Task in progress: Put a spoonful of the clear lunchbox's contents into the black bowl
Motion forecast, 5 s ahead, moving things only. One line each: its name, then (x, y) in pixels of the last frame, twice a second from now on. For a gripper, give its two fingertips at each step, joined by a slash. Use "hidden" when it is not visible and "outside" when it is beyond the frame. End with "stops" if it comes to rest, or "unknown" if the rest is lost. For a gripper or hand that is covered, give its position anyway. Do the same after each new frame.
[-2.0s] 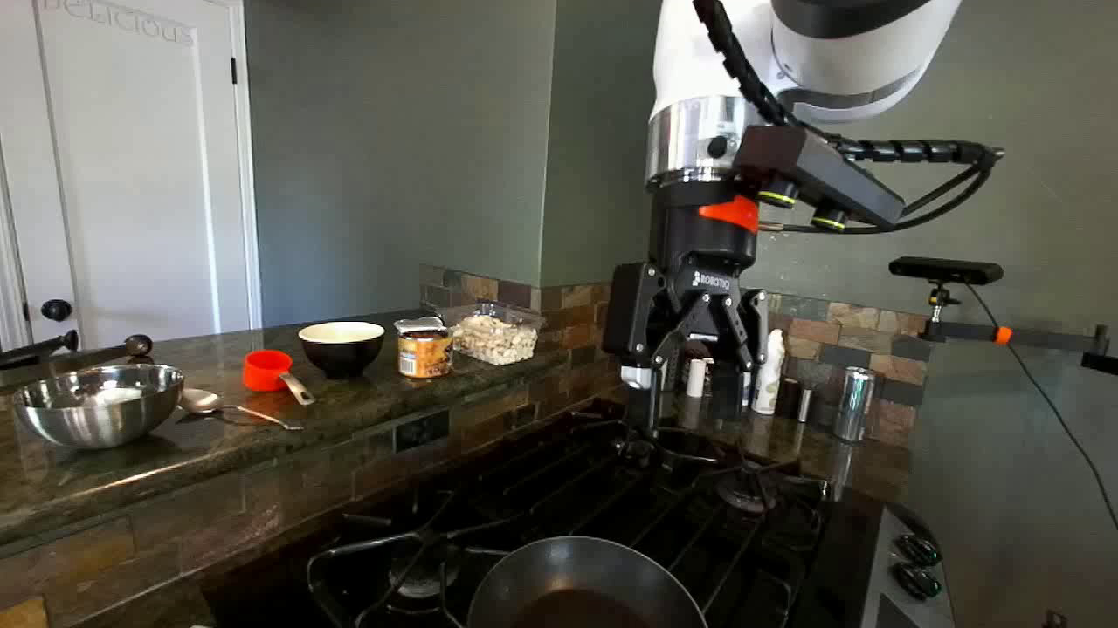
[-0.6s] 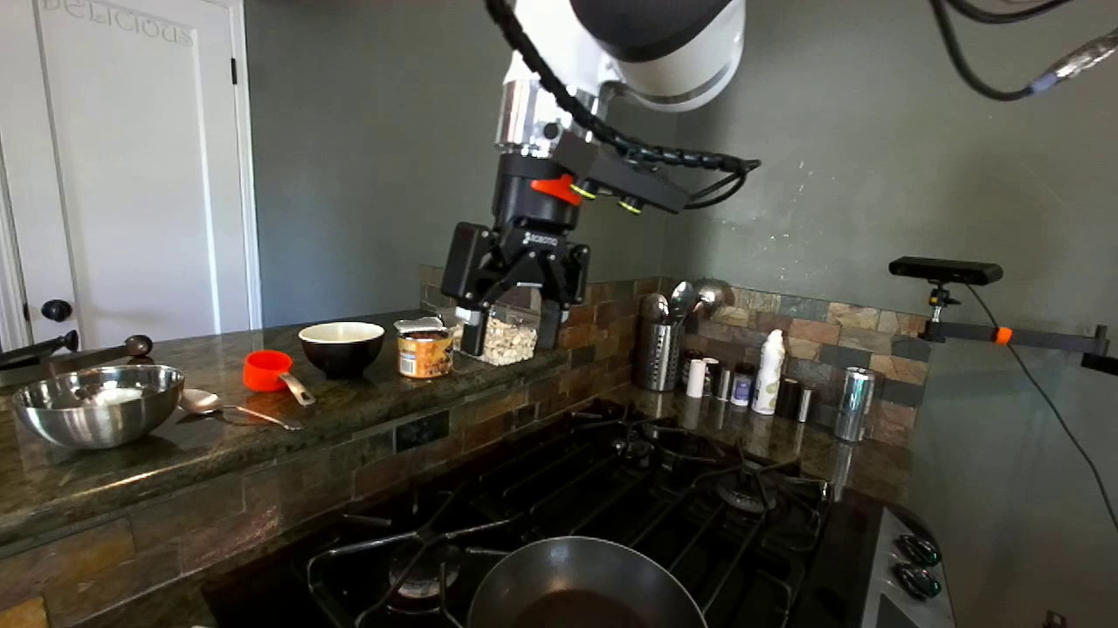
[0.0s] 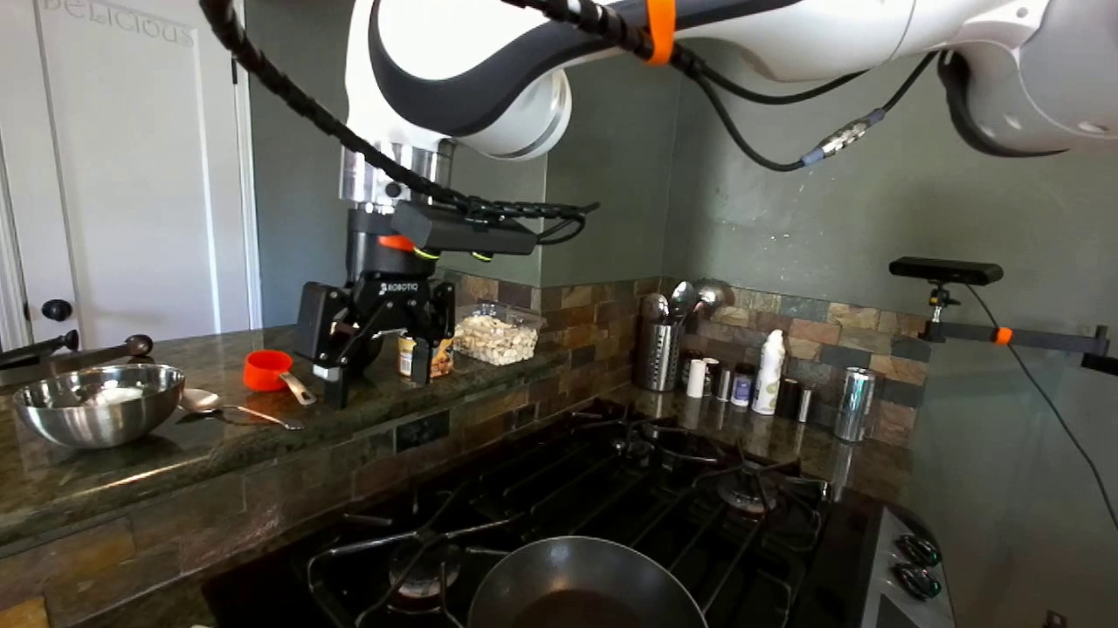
gripper: (417, 383)/(340, 405) (406, 383)/(327, 405) (405, 375)/(329, 398) (388, 352)/(322, 376) (351, 350)/(291, 375) (285, 373)/(218, 402) (274, 382)/(206, 413) (276, 386)/(209, 417) (273, 394)/(208, 425) (258, 408)/(219, 426) (265, 403)/(213, 428)

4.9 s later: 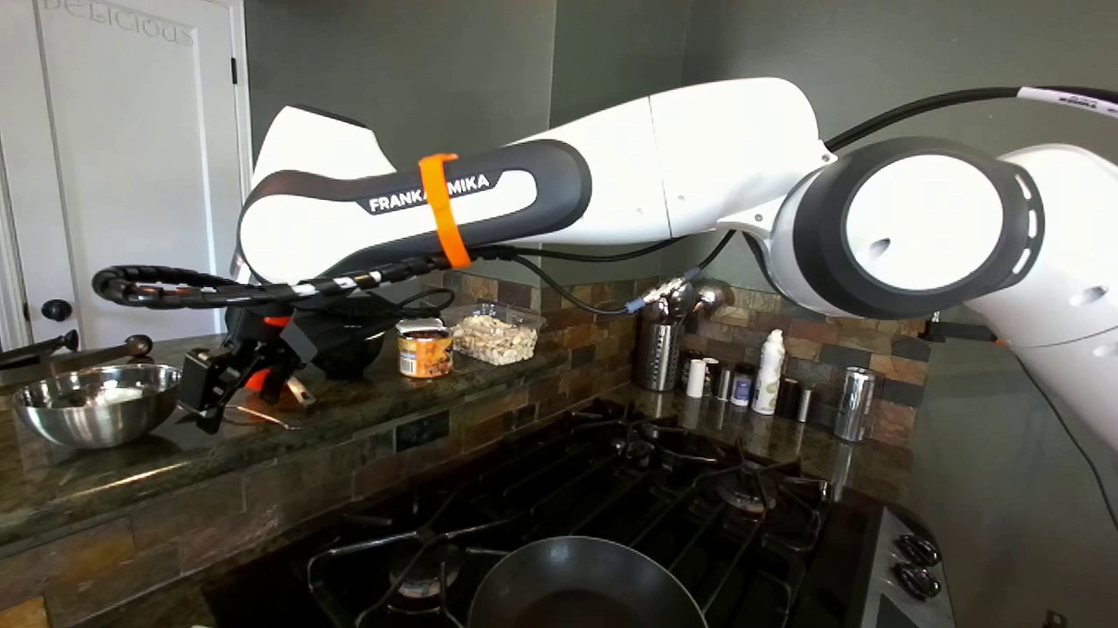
metal spoon: (231, 408) (224, 415) (222, 417) (241, 399) (272, 368) (304, 338) (333, 323) (362, 316) (412, 305) (483, 295) (512, 295)
gripper: (267, 401)/(211, 427) (245, 416)/(228, 424) (239, 419)/(234, 422) (242, 410)/(236, 412) (246, 383)/(240, 386) (306, 340)/(302, 342) (382, 321)/(378, 323) (390, 318)/(386, 320) (430, 306)/(427, 308) (497, 294)/(494, 296) (526, 293)/(523, 295)

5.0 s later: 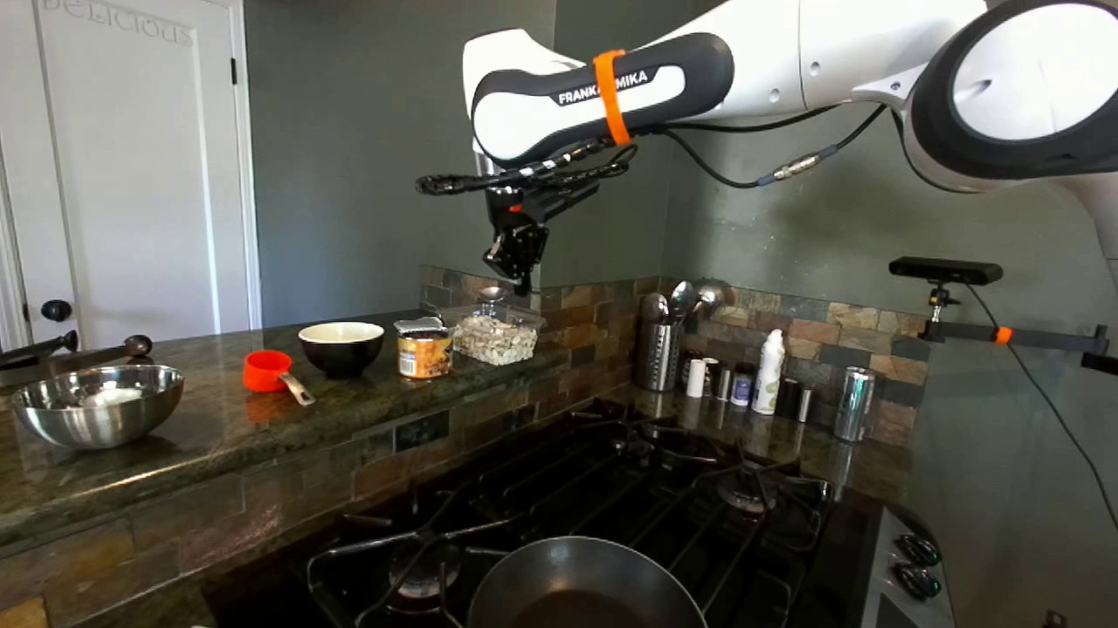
metal spoon: (512, 295) (525, 305) (526, 310) (526, 315) (520, 321) (510, 325) (500, 326) (493, 325) (491, 324) (489, 323) (483, 311)
gripper: (526, 293)/(523, 295) (538, 302)/(535, 304) (540, 304)/(537, 306) (541, 312)/(539, 314) (538, 318)/(536, 320) (526, 320)/(525, 322) (516, 324)/(515, 326) (509, 324)/(507, 326) (506, 324)/(504, 326) (504, 321)/(502, 322) (496, 310)/(494, 311)

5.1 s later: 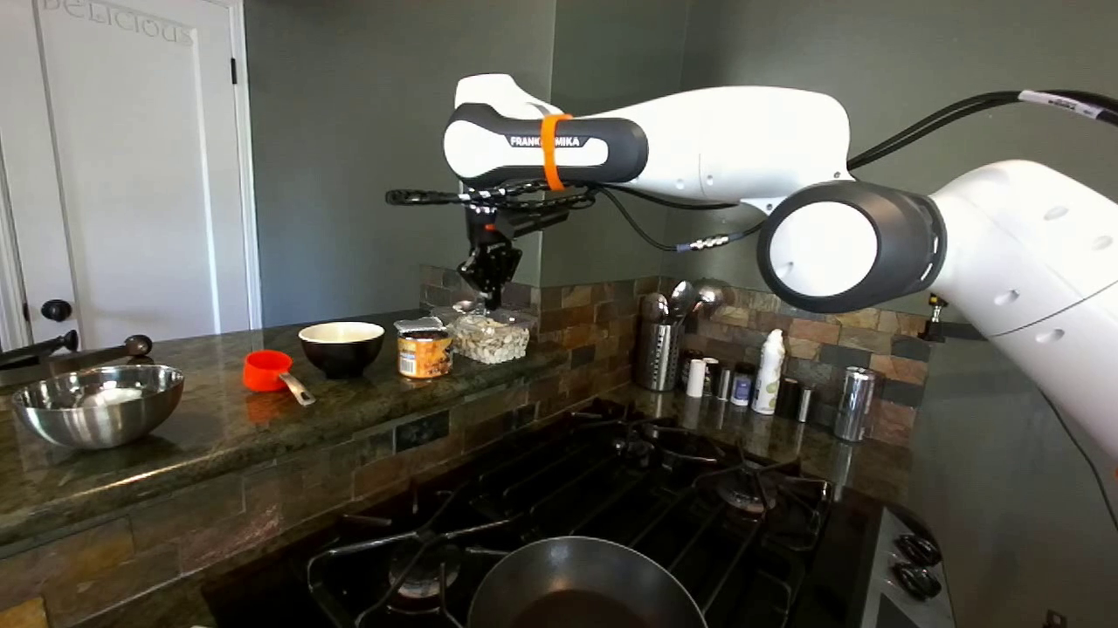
metal spoon: (482, 309) (473, 284) (449, 270) (423, 280) (411, 295) (400, 306) (395, 309) (379, 313) (353, 313) (342, 308) (334, 302)
gripper: (495, 308)/(492, 309) (486, 286)/(483, 287) (462, 271)/(459, 272) (434, 281)/(430, 283) (426, 296)/(423, 298) (414, 307)/(411, 310) (412, 303)/(410, 307) (397, 304)/(396, 308) (373, 289)/(372, 293) (368, 282)/(368, 287) (353, 283)/(352, 287)

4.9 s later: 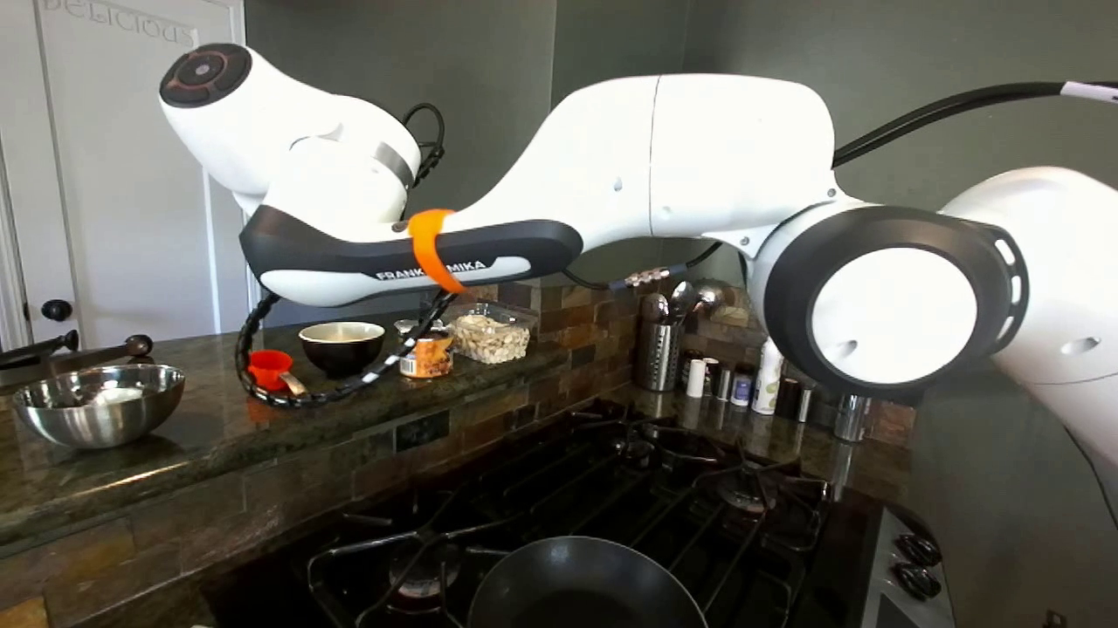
metal spoon: (334, 304) (333, 300) (299, 326) (290, 342) (281, 359) (271, 375) (256, 390) (246, 403) stops
gripper: (357, 281)/(356, 286) (353, 296)/(351, 299) (320, 320)/(317, 323) (298, 351)/(293, 354) (288, 360)/(284, 363) (295, 376)/(290, 379) (271, 388)/(267, 391) (270, 402)/(266, 405) (271, 405)/(266, 408) (269, 406)/(265, 409) (279, 401)/(257, 418)

